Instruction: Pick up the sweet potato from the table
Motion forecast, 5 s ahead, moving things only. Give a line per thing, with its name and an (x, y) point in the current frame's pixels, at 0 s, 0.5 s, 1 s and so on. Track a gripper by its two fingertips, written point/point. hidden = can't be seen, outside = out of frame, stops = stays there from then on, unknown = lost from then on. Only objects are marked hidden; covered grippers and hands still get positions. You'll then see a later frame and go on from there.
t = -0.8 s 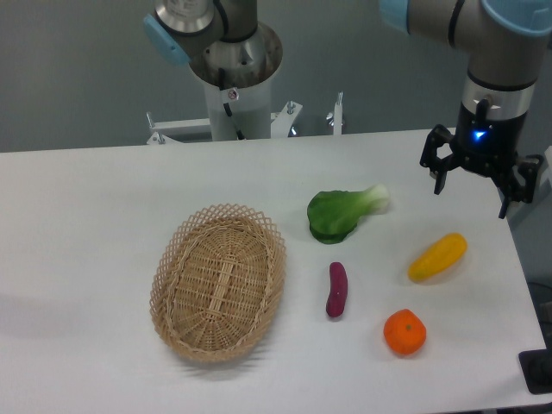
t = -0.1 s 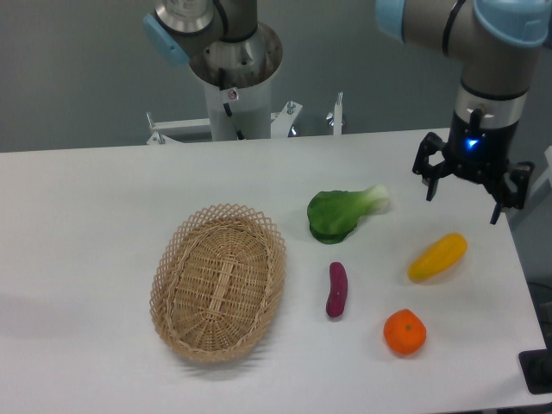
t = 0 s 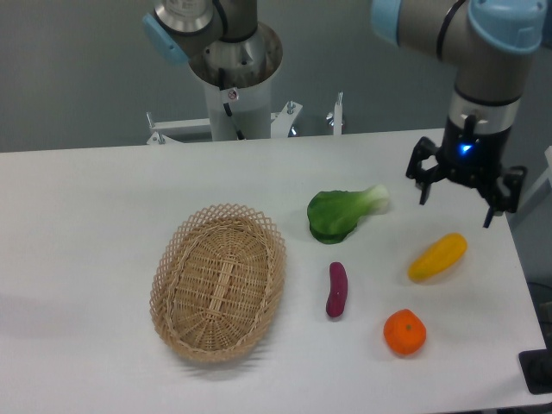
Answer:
purple sweet potato: (337, 290) (337, 290) (337, 290) (337, 290) (337, 290) (338, 290) (343, 291) (377, 279) (416, 244) (431, 227) (443, 213)
gripper: (489, 220)/(431, 199) (424, 245)/(372, 226) (388, 284)/(340, 270) (370, 300)/(324, 287) (358, 304)/(314, 291) (351, 303)/(327, 296) (349, 303)/(339, 300) (384, 290)/(374, 286) (422, 261)/(410, 256) (449, 229)/(437, 223) (454, 220)/(442, 215)

